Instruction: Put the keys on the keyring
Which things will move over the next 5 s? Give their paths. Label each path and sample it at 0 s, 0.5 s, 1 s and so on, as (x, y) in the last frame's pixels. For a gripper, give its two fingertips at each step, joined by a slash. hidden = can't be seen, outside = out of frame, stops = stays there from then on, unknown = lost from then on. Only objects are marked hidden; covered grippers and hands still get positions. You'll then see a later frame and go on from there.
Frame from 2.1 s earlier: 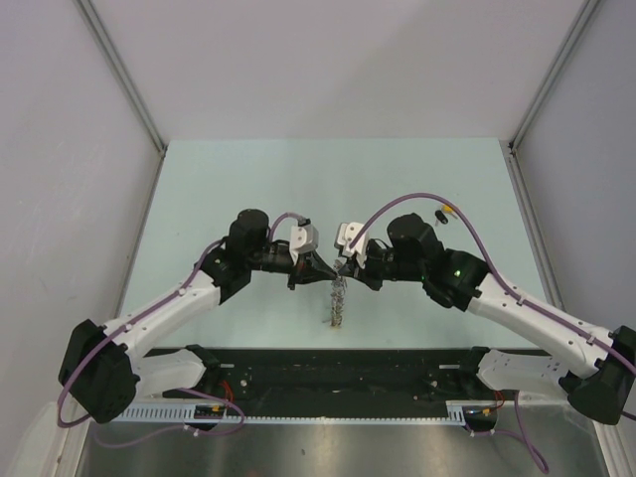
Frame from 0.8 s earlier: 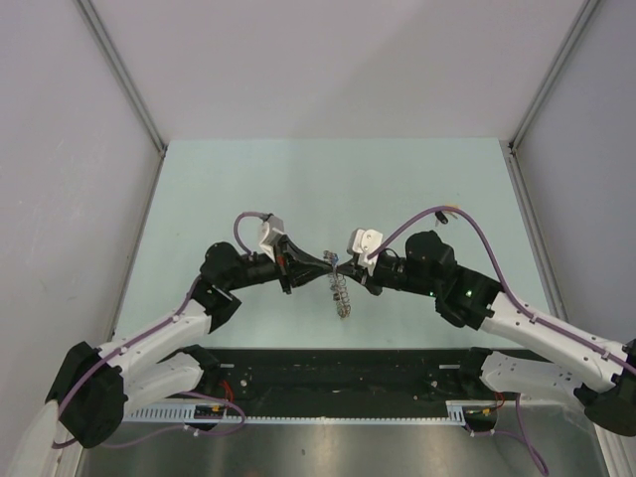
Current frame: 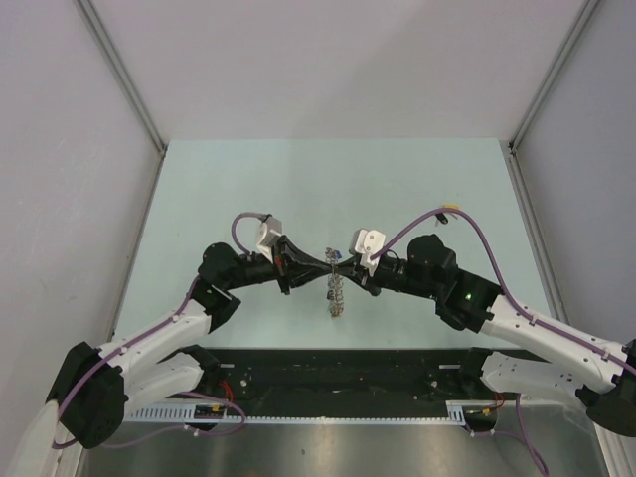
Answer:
large metal keyring disc with attached keys: (334, 283) (336, 292) (337, 298) (336, 297) (337, 301) (341, 302) (341, 296) (340, 294) (337, 294) stops
robot's left gripper: (332, 268)/(332, 268) (332, 270)/(332, 270) (328, 265)/(329, 276) (329, 254)/(330, 274) (338, 269)/(337, 278) (342, 278)/(341, 283) (343, 278)/(343, 278) (340, 271)/(340, 271) stops
robot's right gripper: (335, 268)/(335, 266) (335, 268)/(335, 268) (339, 273)/(339, 273) (341, 273)/(341, 273) (342, 277)/(342, 277) (341, 276)/(341, 276) (343, 273)/(343, 273) (349, 273)/(349, 273) (346, 272)/(346, 272) stops

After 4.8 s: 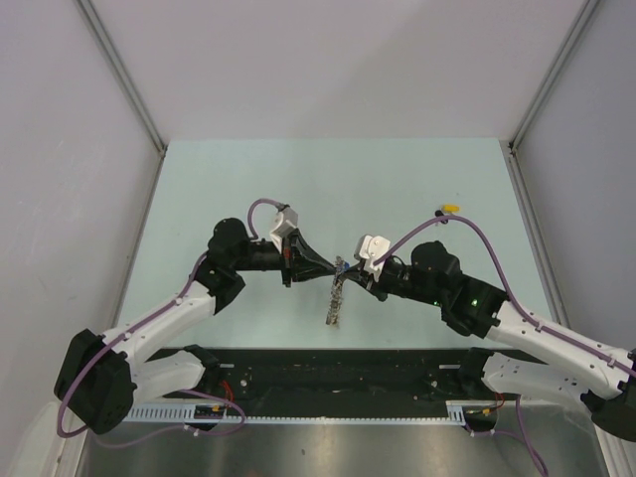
large metal keyring disc with attached keys: (337, 291) (331, 296) (336, 299) (340, 301) (339, 302) (338, 305) (330, 292) (322, 289) (326, 295) (331, 300) (329, 305)
robot's left gripper: (336, 269)/(336, 269) (333, 269)/(333, 269) (328, 259)/(329, 275) (336, 265)/(335, 279) (340, 272)/(339, 281) (340, 279)/(340, 279) (334, 267)/(334, 267) (331, 260)/(331, 260) (324, 253)/(324, 253) (309, 239)/(316, 253) (323, 257)/(323, 276)
robot's right gripper: (343, 273)/(344, 272) (342, 274)/(342, 274) (347, 279)/(347, 279) (347, 276)/(347, 276) (346, 279)/(346, 279) (346, 279)/(346, 279) (343, 273)/(343, 273) (338, 271)/(338, 271) (331, 266)/(331, 266) (335, 272)/(335, 272) (338, 277)/(338, 277)

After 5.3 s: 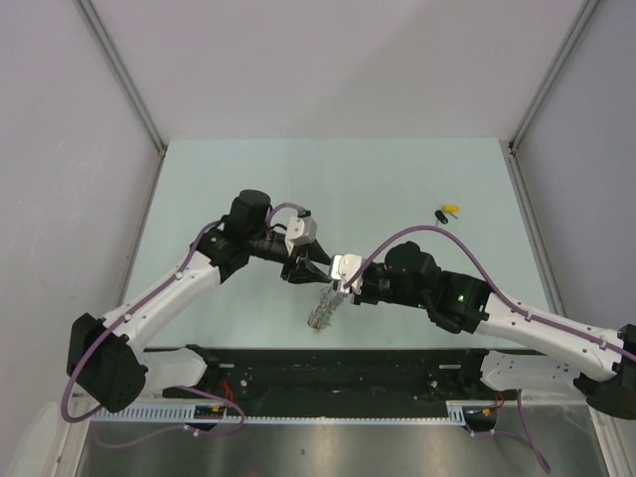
large metal keyring disc with attached keys: (327, 304) (327, 304) (327, 306) (327, 307) (330, 308) (332, 310) (334, 312) (339, 312) (341, 306) (339, 298) (329, 265)
robot's left gripper: (333, 265)/(331, 280) (336, 271)/(333, 285) (339, 279)/(335, 292) (336, 283)/(334, 292) (336, 284)/(333, 292) (336, 284)/(334, 292) (336, 290)/(336, 290) (336, 293)/(336, 293) (337, 299)/(336, 302) (308, 242)/(318, 267) (231, 226)/(266, 234)
robot's right gripper: (336, 279)/(336, 279) (336, 282)/(336, 282) (334, 283)/(334, 283) (336, 282)/(336, 282) (340, 284)/(340, 284) (339, 285)/(339, 285) (339, 286)/(339, 286) (344, 285)/(344, 285) (343, 281)/(343, 281) (345, 271)/(345, 271) (339, 240)/(339, 240)

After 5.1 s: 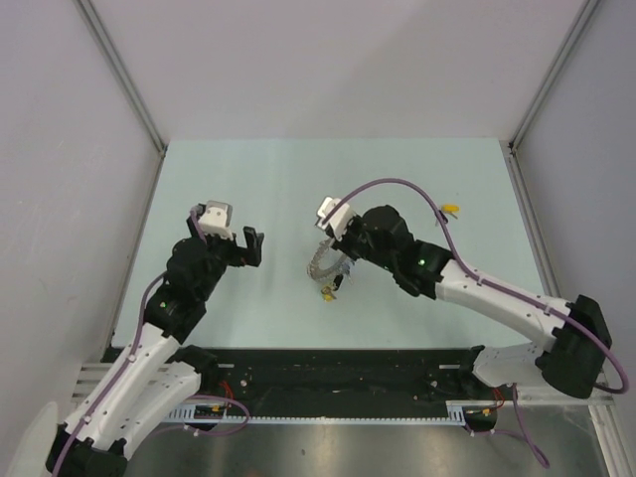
large metal keyring disc with attached keys: (328, 261) (309, 237) (332, 257) (341, 258) (341, 258) (339, 258) (338, 258) (338, 258) (338, 262) (338, 269) (345, 282)
robot's left gripper: (225, 226)/(261, 233) (205, 225)/(244, 228) (205, 226)/(243, 229) (206, 227)/(244, 229) (207, 227)/(245, 230) (210, 228)/(247, 232) (211, 228)/(248, 232) (211, 228)/(249, 232) (213, 228)/(250, 233) (234, 226)/(268, 240) (287, 240)/(305, 269)
robot's right gripper: (333, 230)/(333, 230) (320, 212)/(320, 212) (358, 253)/(358, 253) (371, 256)/(375, 254) (365, 249)/(384, 240) (348, 277)/(364, 272) (349, 279)/(354, 278) (346, 280)/(350, 279) (351, 276)/(351, 276) (343, 274)/(343, 274) (345, 257)/(345, 257)

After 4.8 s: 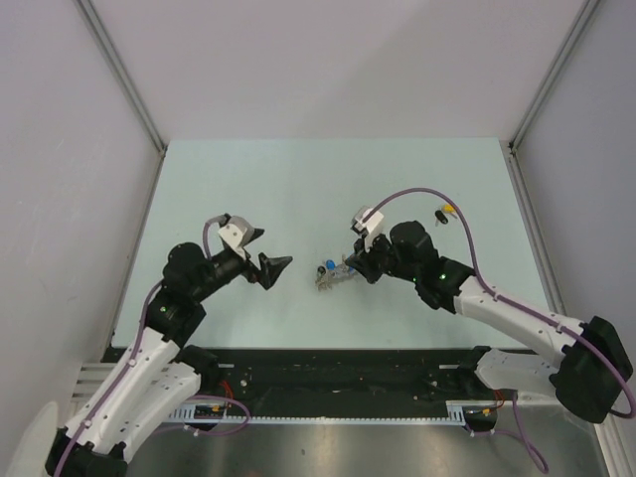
large metal keyring disc with attached keys: (338, 273) (345, 287) (343, 292) (337, 291) (337, 293) (336, 294) (335, 298) (334, 298) (329, 286) (318, 272) (309, 266)
robot's left gripper: (264, 231)/(291, 255) (299, 237)/(311, 269) (323, 253)/(326, 273) (332, 265)/(332, 278) (335, 273)/(334, 279) (335, 279)/(335, 280) (334, 282)/(334, 282) (334, 282)/(334, 282) (327, 274)/(327, 274) (310, 250)/(310, 250) (303, 249)/(303, 249)
robot's right gripper: (346, 261)/(346, 261) (345, 261)/(345, 261) (342, 269)/(342, 269) (339, 271)/(339, 271) (337, 271)/(337, 271) (336, 272)/(336, 272) (334, 275)/(334, 275) (334, 275)/(336, 262) (374, 223)/(401, 209) (435, 222)/(457, 227) (433, 210)/(452, 213)

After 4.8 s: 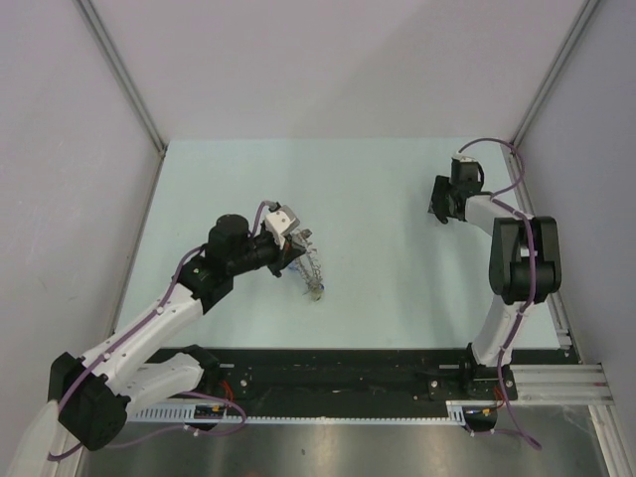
large metal keyring disc with attached keys: (309, 265) (310, 268) (307, 264) (302, 260) (291, 262) (280, 265) (278, 266) (279, 266) (281, 269) (302, 277) (318, 280)
black-headed key: (441, 217) (441, 219) (423, 238) (379, 291) hidden hidden hidden hidden hidden hidden (354, 265)
robot's left gripper: (304, 249)/(304, 249) (303, 249)/(303, 249) (299, 246)/(299, 246) (294, 242)/(294, 242) (276, 246)/(276, 246) (268, 249)/(268, 249) (268, 249)/(268, 249) (268, 249)/(268, 249) (271, 250)/(271, 250) (298, 263)/(298, 263) (316, 262)/(316, 262)
robot's right gripper: (434, 209)/(454, 212) (438, 214)/(447, 215) (416, 231)/(419, 231) (363, 292)/(368, 289) (359, 287)/(366, 282) (356, 301)/(360, 297) (356, 298)/(359, 295) (357, 295)/(359, 293) (356, 285)/(356, 285) (356, 252)/(356, 252) (357, 260)/(357, 260)

